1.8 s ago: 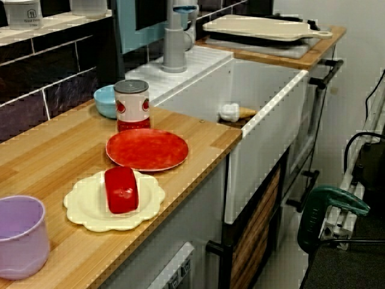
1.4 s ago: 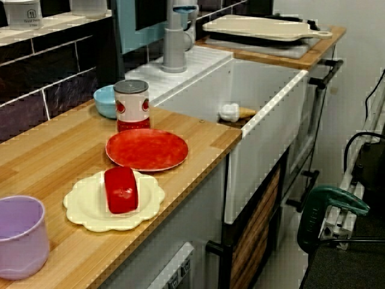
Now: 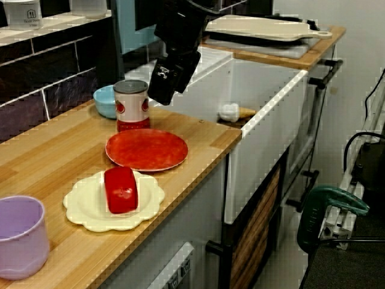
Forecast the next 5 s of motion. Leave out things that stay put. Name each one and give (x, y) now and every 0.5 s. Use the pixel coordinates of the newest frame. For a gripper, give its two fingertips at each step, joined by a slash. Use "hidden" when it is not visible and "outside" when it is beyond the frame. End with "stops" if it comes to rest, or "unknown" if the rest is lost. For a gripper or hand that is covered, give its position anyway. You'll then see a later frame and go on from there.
black robot gripper: (158, 102)/(176, 91) (137, 91)/(158, 78) (132, 84)/(153, 70) (131, 78)/(151, 64) (129, 86)/(147, 72) (123, 92)/(140, 78) (120, 90)/(136, 76) (117, 89)/(134, 75) (114, 92)/(131, 79) (111, 94)/(128, 80) (109, 94)/(126, 81)

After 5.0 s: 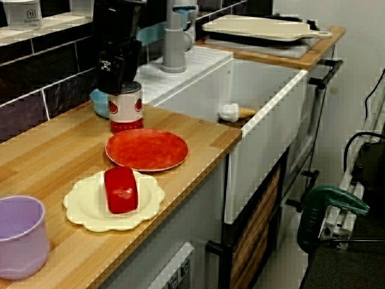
red plate: (147, 149) (150, 150) (153, 151) stops
black robot gripper: (109, 94)/(126, 81) (110, 92)/(124, 82) (111, 91)/(122, 84) (106, 89)/(119, 82) (95, 86)/(113, 79) (82, 88)/(105, 81) (57, 107)/(84, 101) (56, 111)/(71, 108) (71, 116)/(80, 114) (87, 121)/(95, 119) (109, 116)/(117, 114)

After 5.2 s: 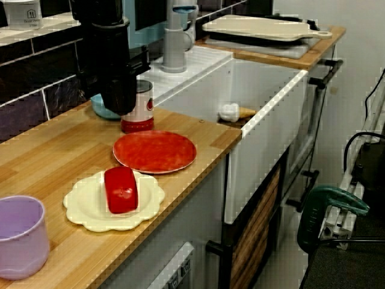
tomato can: (137, 107) (137, 107) (137, 107) (137, 107) (138, 106) (140, 106) (146, 104) (151, 102) stops
black robot gripper: (118, 114)/(125, 113) (112, 110)/(120, 108) (107, 106)/(115, 104) (107, 107)/(115, 106) (111, 113)/(119, 111) (117, 117)/(125, 115) (129, 116)/(137, 114) (135, 116)/(146, 113) (120, 120)/(143, 113) (105, 124)/(140, 114) (94, 132)/(138, 120)

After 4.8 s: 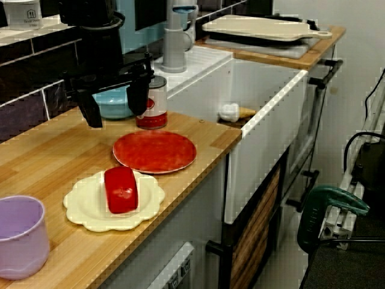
red and white toy sushi: (121, 191) (121, 191) (121, 191) (121, 191) (121, 191) (121, 191) (121, 191) (122, 189) (126, 179) (131, 170) (137, 151)
black robot gripper: (96, 126)/(138, 114) (92, 140)/(138, 129) (87, 154)/(137, 144) (84, 166)/(137, 158) (89, 174)/(143, 166) (93, 182)/(148, 173) (95, 188)/(149, 178) (97, 191)/(150, 180) (102, 182)/(151, 171) (107, 173)/(152, 162) (114, 154)/(155, 144)

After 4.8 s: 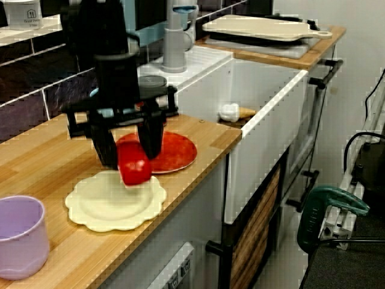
red and white toy sushi: (134, 164) (141, 131) (147, 112) (149, 113) (152, 114) (153, 121) (155, 128) (153, 142) (152, 151) stops
black robot gripper: (111, 167)/(153, 157) (119, 134)/(159, 125) (125, 113)/(164, 106) (129, 113)/(166, 106) (134, 113)/(168, 107) (136, 121)/(170, 115) (138, 129)/(171, 122) (134, 132)/(173, 124) (129, 135)/(171, 126) (125, 138)/(166, 126) (117, 138)/(157, 125)

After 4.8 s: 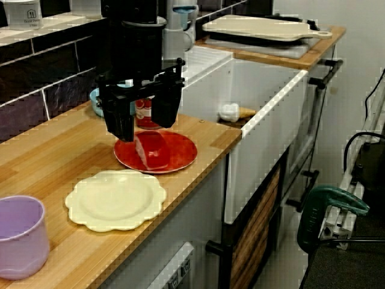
black robot gripper: (123, 140)/(162, 126) (109, 136)/(149, 123) (95, 132)/(136, 121) (78, 140)/(121, 128) (60, 156)/(103, 143) (46, 168)/(91, 153) (32, 180)/(78, 162) (20, 192)/(66, 172) (15, 199)/(61, 178) (11, 205)/(56, 185) (8, 210)/(53, 188)

